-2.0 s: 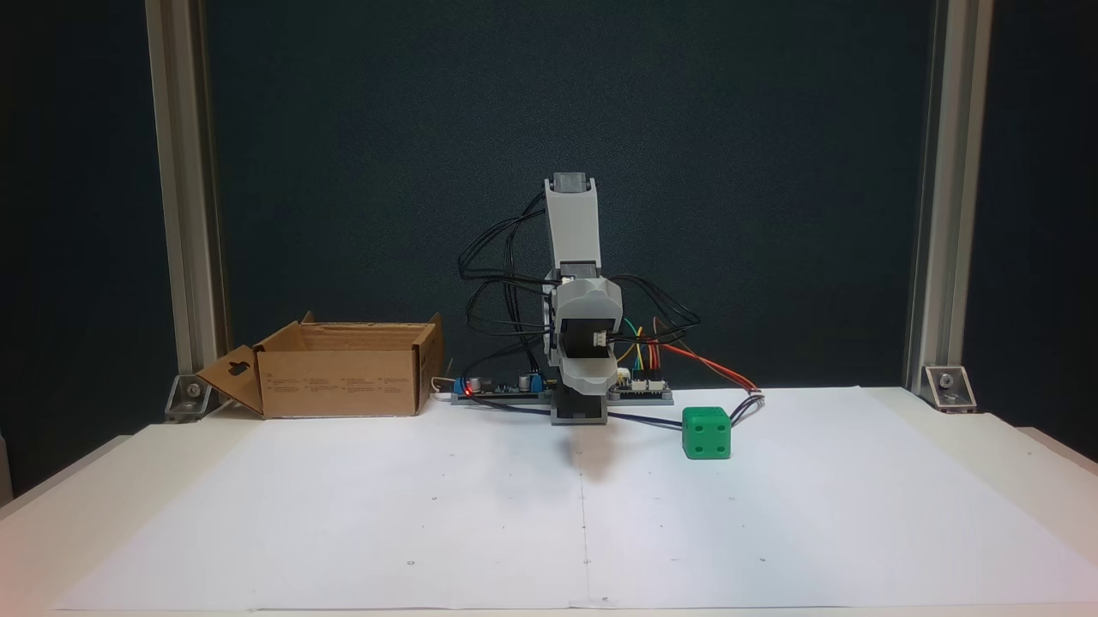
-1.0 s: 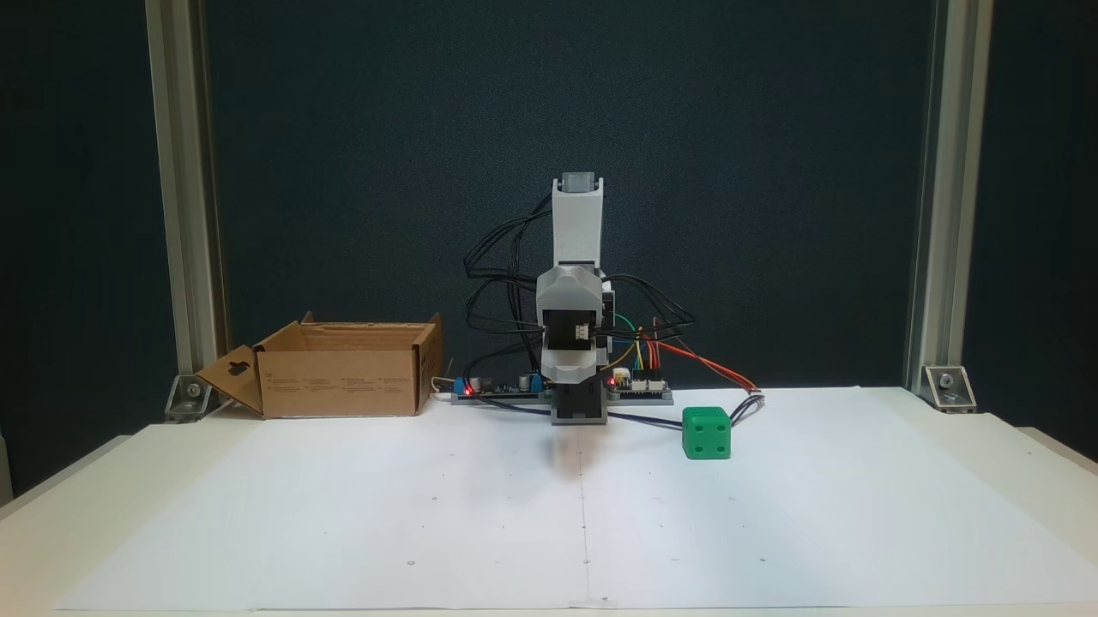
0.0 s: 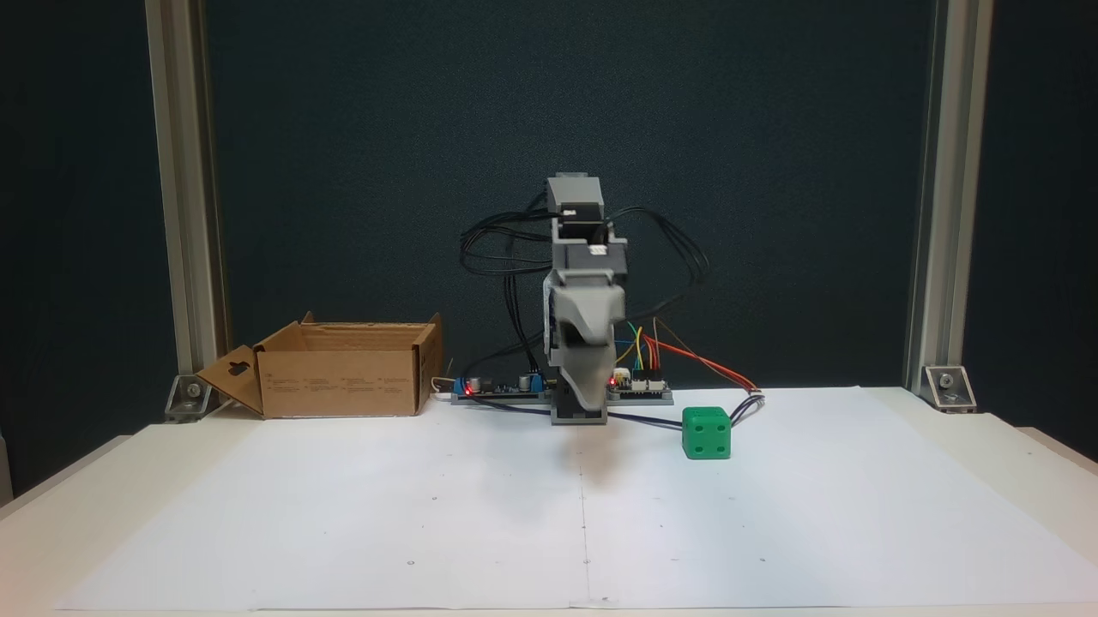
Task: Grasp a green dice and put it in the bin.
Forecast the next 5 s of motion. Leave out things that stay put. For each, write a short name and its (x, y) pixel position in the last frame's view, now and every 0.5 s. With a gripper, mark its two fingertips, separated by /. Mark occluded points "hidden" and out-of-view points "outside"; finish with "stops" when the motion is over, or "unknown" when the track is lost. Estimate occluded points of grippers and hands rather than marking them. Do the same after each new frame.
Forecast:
gray robot gripper: (597, 338)/(590, 406) (624, 351)/(611, 369) (637, 357)/(623, 355) (672, 354)/(653, 357) (691, 356)/(672, 360) (699, 361)/(683, 364) (706, 365)/(692, 367) (709, 371)/(696, 371) (708, 386)/(696, 382) (706, 403)/(695, 395) (711, 416)/(699, 408)

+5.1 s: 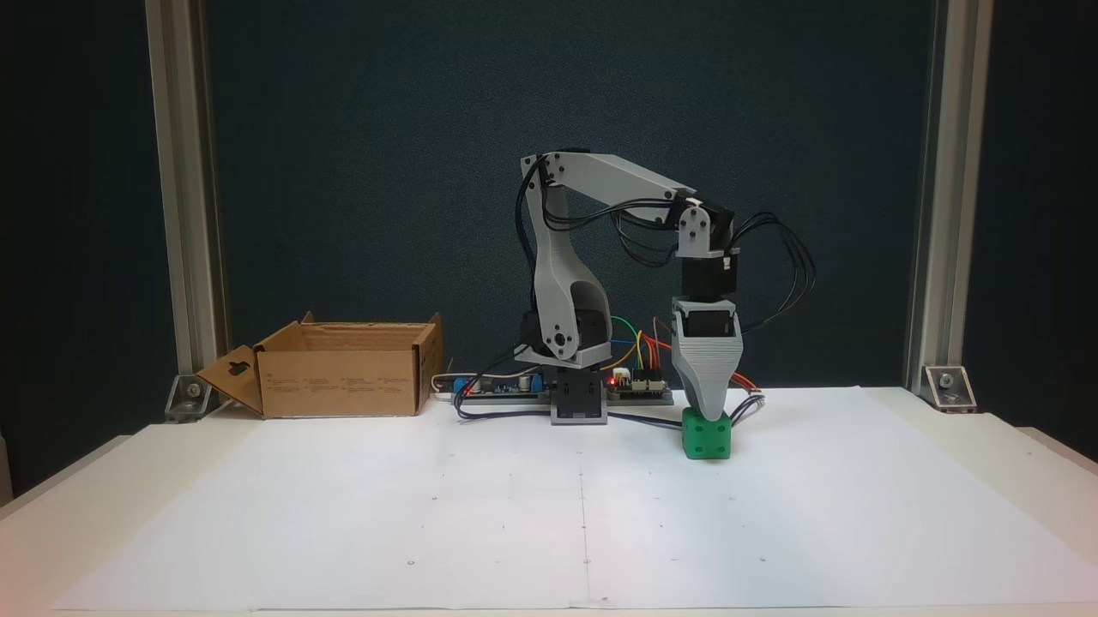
green dice: (707, 434) (707, 434) (707, 434) (707, 434) (707, 434) (707, 434) (707, 434) (707, 434) (702, 414) (694, 377) (662, 350)
gray robot gripper: (712, 418)/(700, 410) (717, 426)/(703, 416) (714, 433)/(702, 423) (707, 442)/(697, 430) (705, 447)/(695, 433) (703, 452)/(695, 437) (700, 454)/(695, 439) (701, 455)/(696, 439) (696, 436)/(691, 420) (684, 399)/(682, 385) (645, 371)/(652, 359)

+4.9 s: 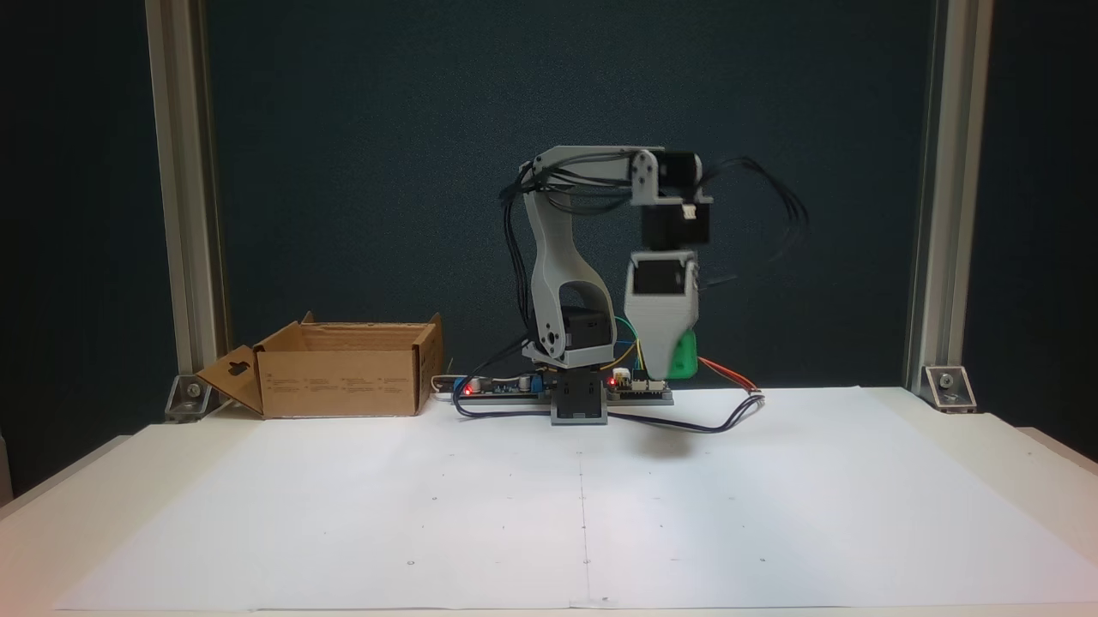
green dice: (673, 355) (592, 320) (492, 301) (405, 304) (359, 326) hidden hidden hidden hidden hidden hidden
gray robot gripper: (657, 375)/(662, 363) (566, 340)/(584, 332) (459, 315)/(498, 314) (372, 313)/(427, 316) (333, 333)/(384, 334) (273, 327)/(347, 348) (249, 206)/(307, 260) (362, 209)/(413, 278) (539, 281)/(546, 348) (585, 302)/(578, 382) (571, 277)/(570, 369)

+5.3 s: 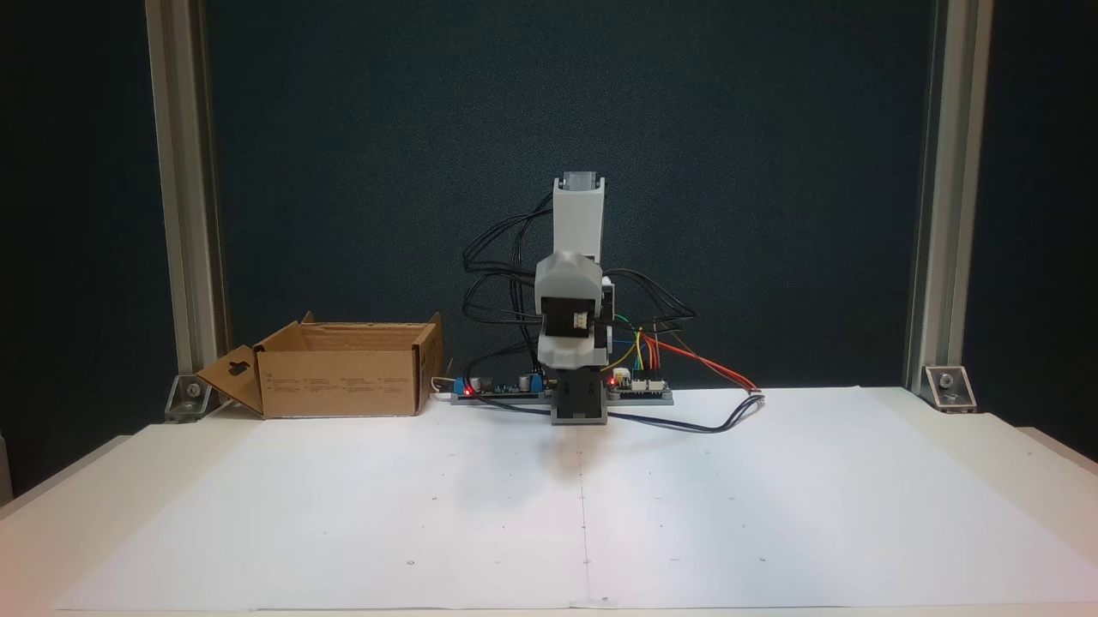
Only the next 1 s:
gray robot gripper: (563, 262)/(564, 362) (572, 240)/(569, 339) (573, 236)/(570, 334)

